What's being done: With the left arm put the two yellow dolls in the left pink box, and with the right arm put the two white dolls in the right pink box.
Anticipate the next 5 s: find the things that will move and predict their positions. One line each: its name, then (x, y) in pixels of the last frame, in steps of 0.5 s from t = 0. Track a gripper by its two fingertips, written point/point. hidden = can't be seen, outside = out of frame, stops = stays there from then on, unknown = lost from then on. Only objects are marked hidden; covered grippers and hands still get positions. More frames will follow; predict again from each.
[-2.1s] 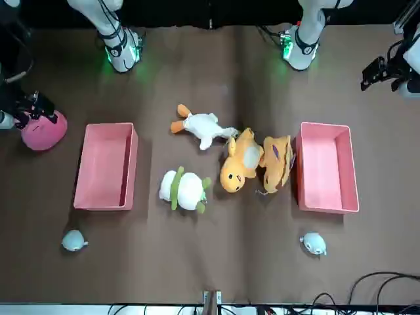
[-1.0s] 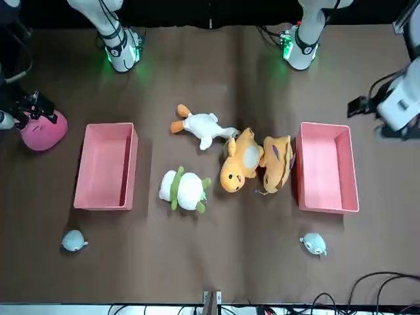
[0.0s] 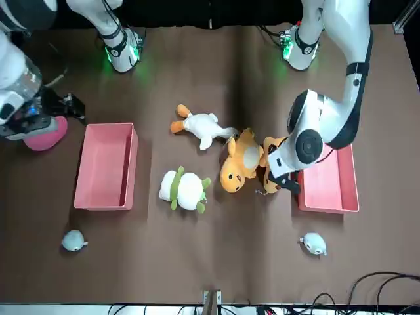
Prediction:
yellow plush with brown stripe: (277, 163) (279, 164) (282, 164) (298, 158) (323, 158) (329, 165) (325, 173) (324, 176) stops
white and green turtle plush: (184, 190) (184, 190) (184, 190) (184, 190) (184, 190) (184, 190) (184, 191) (163, 184) (126, 171) (110, 157) (106, 150)
left gripper: (85, 123)/(68, 118) (113, 146)/(108, 134) (141, 170)/(149, 151) (166, 188)/(177, 165) (177, 196)/(186, 173) (180, 196)/(187, 175) (180, 195)/(186, 177) (155, 186)/(162, 169) (113, 171)/(123, 154) (96, 156)/(105, 139) (93, 148)/(102, 131)
right gripper: (269, 172)/(289, 175) (272, 171)/(288, 174) (274, 170)/(288, 173) (292, 162)/(304, 166) (320, 161)/(331, 166) (327, 166)/(339, 172) (322, 166)/(336, 178) (292, 165)/(309, 177) (245, 163)/(266, 172) (229, 169)/(250, 177) (229, 176)/(245, 183)

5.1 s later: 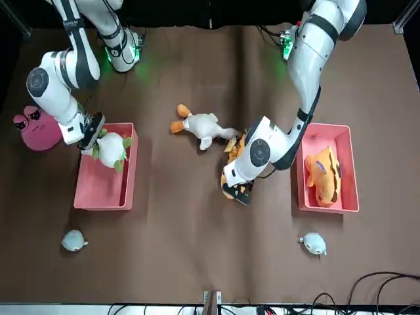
yellow Charmander plush: (241, 165) (247, 164) (263, 150) (315, 137) (329, 144) (328, 146) (324, 148) (320, 149) (318, 150) stops
white goose plush: (205, 128) (205, 128) (205, 128) (205, 128) (205, 128) (205, 128) (205, 129) (191, 134) (159, 144) (122, 149) (102, 152)
left gripper: (93, 148)/(102, 131) (94, 149)/(105, 127) (91, 152)/(105, 124) (130, 135)/(146, 110) (180, 130)/(195, 110) (200, 133)/(210, 115) (204, 133)/(210, 119) (187, 137)/(193, 126) (152, 146)/(159, 134) (112, 150)/(120, 138) (92, 153)/(99, 141)
right gripper: (230, 177)/(244, 184) (235, 177)/(248, 183) (253, 166)/(265, 172) (304, 158)/(317, 164) (318, 166)/(331, 172) (316, 169)/(329, 174) (313, 170)/(326, 176) (311, 169)/(325, 178) (310, 167)/(327, 180) (311, 161)/(329, 178) (315, 155)/(332, 174)

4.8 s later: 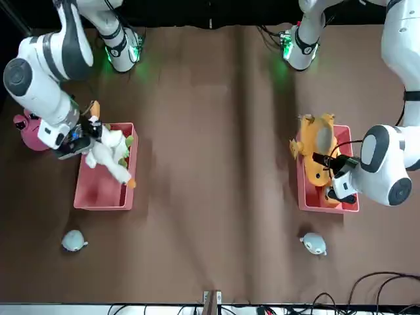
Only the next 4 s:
white goose plush: (104, 148) (100, 159) (98, 163) (96, 168) (94, 171) stops
left gripper: (93, 149)/(100, 137) (90, 160)/(98, 148) (84, 162)/(94, 147) (79, 163)/(90, 146) (74, 161)/(85, 142) (81, 137)/(73, 127) (75, 123)/(54, 118) (63, 123)/(42, 119) (55, 123)/(34, 119)
right gripper: (314, 156)/(331, 175) (317, 154)/(334, 172) (331, 145)/(345, 155) (345, 136)/(356, 136) (358, 127)/(367, 119) (365, 120)/(371, 111) (366, 113)/(372, 103) (362, 112)/(369, 102) (360, 112)/(367, 102)

